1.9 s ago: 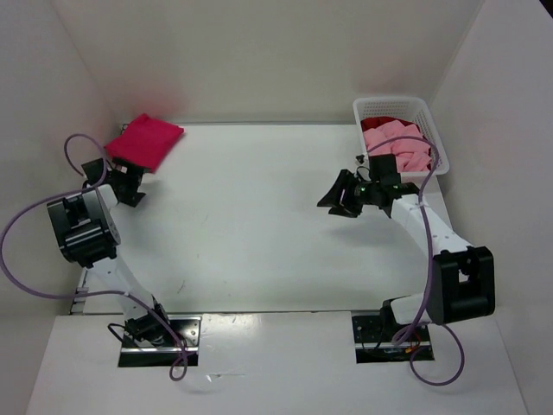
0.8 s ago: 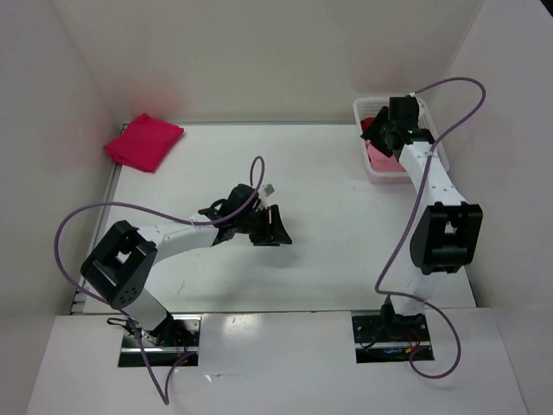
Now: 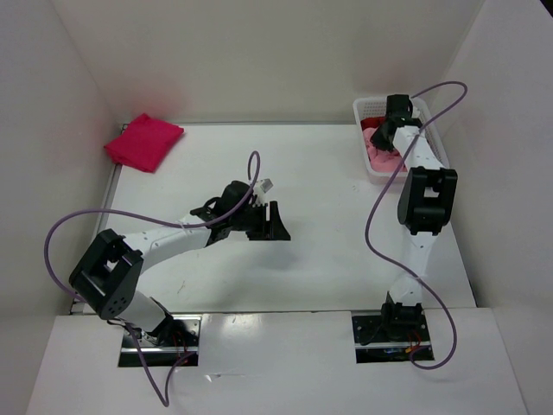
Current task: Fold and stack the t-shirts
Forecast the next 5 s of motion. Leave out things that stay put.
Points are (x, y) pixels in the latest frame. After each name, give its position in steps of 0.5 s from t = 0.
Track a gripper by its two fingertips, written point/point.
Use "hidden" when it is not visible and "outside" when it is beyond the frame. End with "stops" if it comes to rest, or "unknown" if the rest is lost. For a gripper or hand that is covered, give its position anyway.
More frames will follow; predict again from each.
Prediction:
pink t-shirt: (396, 148) (389, 129) (280, 135) (264, 230) (264, 230) (263, 226) (256, 197) (247, 146) (258, 184) (259, 194) (259, 194)
left gripper: (290, 238)/(284, 240) (280, 207)/(267, 212) (218, 177)/(206, 190) (209, 183)/(195, 196) (231, 209)/(219, 218) (238, 216)/(234, 219) (195, 139)/(193, 144) (132, 73)/(131, 79) (184, 104)/(185, 113) (187, 105)/(202, 134) (210, 223)/(203, 230)
right gripper: (372, 143)/(378, 148) (396, 84)/(399, 92) (320, 58)/(325, 64) (297, 179)/(310, 187) (289, 218)/(303, 224) (288, 237)/(296, 239) (289, 168)/(292, 173) (341, 87)/(341, 93) (327, 89)/(330, 94) (317, 131)/(329, 138) (314, 219)/(325, 220)

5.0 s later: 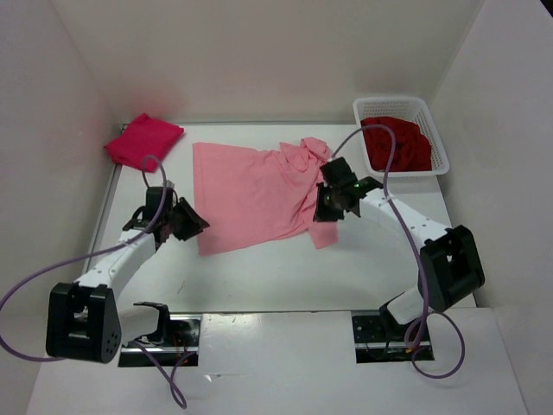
pink t-shirt: (259, 194) (259, 194) (259, 194) (259, 194) (259, 192) (262, 179) (283, 160) (263, 183) (251, 160) (272, 85) (263, 168)
left gripper: (210, 225)/(203, 232) (207, 245)/(200, 253) (206, 251)/(200, 258) (206, 248)/(203, 252) (206, 236)/(203, 239) (197, 166)/(194, 170) (144, 83)/(142, 87) (143, 79)/(140, 84) (160, 95)/(158, 99) (139, 80)/(137, 85) (173, 197)/(171, 200)
right gripper: (314, 220)/(325, 221) (312, 235)/(329, 237) (311, 238)/(330, 240) (308, 243)/(326, 244) (312, 243)/(322, 244) (306, 174)/(311, 181) (380, 82)/(381, 90) (355, 64)/(356, 72) (317, 68)/(318, 75) (342, 54)/(344, 62) (333, 210)/(336, 214)

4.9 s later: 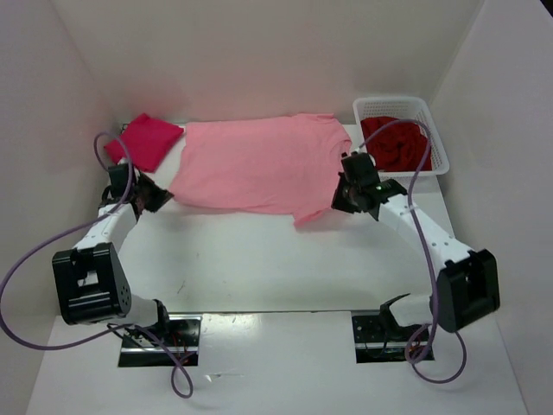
pink t-shirt: (263, 165) (266, 191) (265, 192) (264, 185) (264, 183) (264, 182) (264, 182) (264, 182) (264, 182) (270, 187) (274, 189)
left gripper: (174, 195)/(171, 198) (171, 211)/(169, 213) (172, 216)/(169, 219) (171, 214)/(169, 218) (171, 202)/(169, 205) (168, 193)/(163, 201) (171, 204)/(166, 212) (175, 220)/(171, 225) (175, 228)/(172, 231) (180, 224)/(168, 242) (201, 211)/(194, 223)
right gripper: (332, 206)/(335, 209) (340, 243)/(343, 246) (338, 214)/(340, 217) (339, 179)/(341, 183) (337, 169)/(340, 174) (336, 166)/(344, 172) (341, 183)/(348, 189) (348, 204)/(352, 210) (352, 214)/(355, 220) (356, 218)/(362, 226) (334, 218)/(341, 223)

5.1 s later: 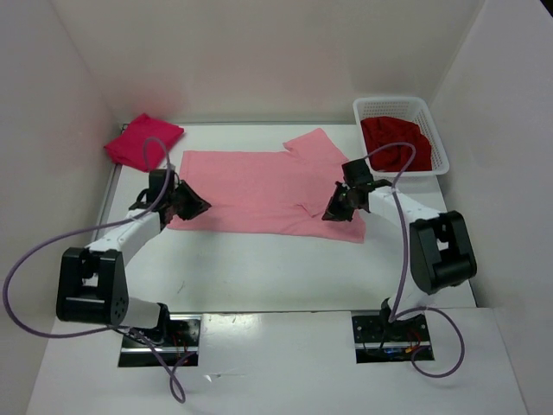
pink t-shirt: (274, 189) (274, 189) (274, 189) (274, 189) (274, 189) (274, 189) (274, 189) (270, 198) (265, 210) (261, 220) (261, 220)
left gripper: (212, 205)/(208, 209) (224, 206)/(220, 210) (221, 212)/(216, 216) (219, 210)/(215, 215) (218, 209)/(214, 213) (223, 208)/(219, 212) (231, 206)/(227, 209) (233, 207)/(228, 211) (224, 209)/(219, 215) (210, 205)/(204, 212) (177, 179)/(166, 191)
right gripper: (321, 218)/(327, 220) (318, 216)/(323, 218) (303, 176)/(309, 179) (313, 190)/(318, 193) (323, 207)/(328, 209) (313, 204)/(318, 206) (300, 203)/(306, 205) (289, 217)/(295, 219) (285, 224)/(291, 226) (281, 225)/(287, 227) (276, 204)/(282, 206)

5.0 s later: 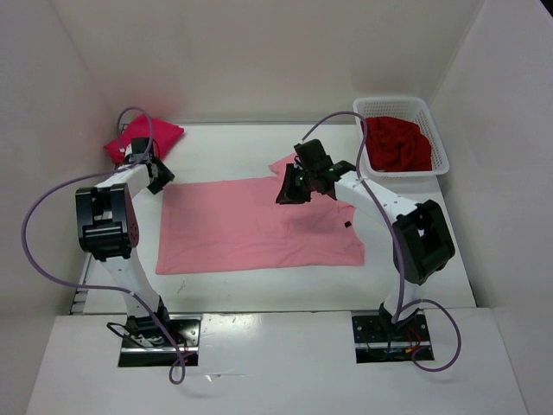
pink t-shirt: (261, 220) (261, 220) (261, 220) (261, 219) (261, 216) (262, 215) (262, 216) (261, 221) (261, 229) stops
left gripper: (175, 176)/(162, 189) (174, 178)/(164, 188) (172, 176)/(169, 183) (173, 167)/(171, 175) (177, 159)/(174, 166) (179, 162)/(177, 168) (177, 167)/(174, 173) (173, 175)/(170, 180) (171, 191)/(168, 197) (177, 199)/(173, 205) (189, 197)/(183, 204)
right gripper: (276, 202)/(282, 204) (275, 197)/(282, 199) (279, 173)/(289, 177) (297, 143)/(313, 148) (296, 146)/(312, 150) (300, 147)/(310, 150) (318, 151)/(323, 155) (337, 177)/(340, 181) (342, 210)/(345, 214) (338, 221)/(343, 224) (328, 216)/(335, 219)

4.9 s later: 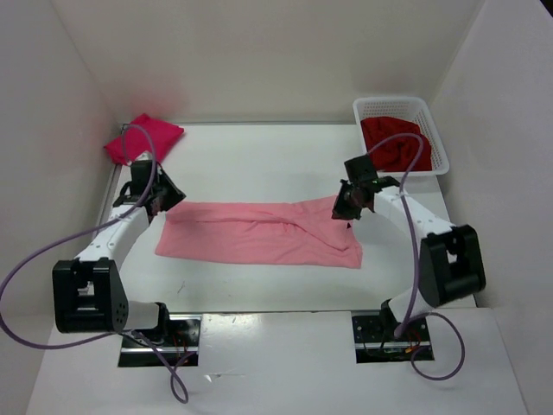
pink t-shirt: (261, 233) (261, 233) (261, 234) (261, 234) (261, 234) (261, 234) (260, 232) (260, 230) (259, 228) (259, 228) (232, 192)
left gripper: (186, 196)/(180, 202) (200, 201)/(194, 207) (204, 209)/(198, 214) (202, 206)/(197, 211) (204, 205)/(198, 209) (204, 202)/(198, 208) (197, 201)/(189, 209) (189, 200)/(180, 211) (190, 183)/(174, 204) (228, 195)/(222, 200) (232, 195)/(225, 200)
right gripper: (332, 217)/(339, 220) (316, 214)/(325, 216) (310, 214)/(317, 216) (310, 217)/(316, 218) (303, 230)/(309, 232) (306, 219)/(312, 221) (314, 212)/(320, 215) (323, 206)/(329, 210) (326, 197)/(336, 204) (310, 233)/(315, 235) (262, 164)/(273, 170)

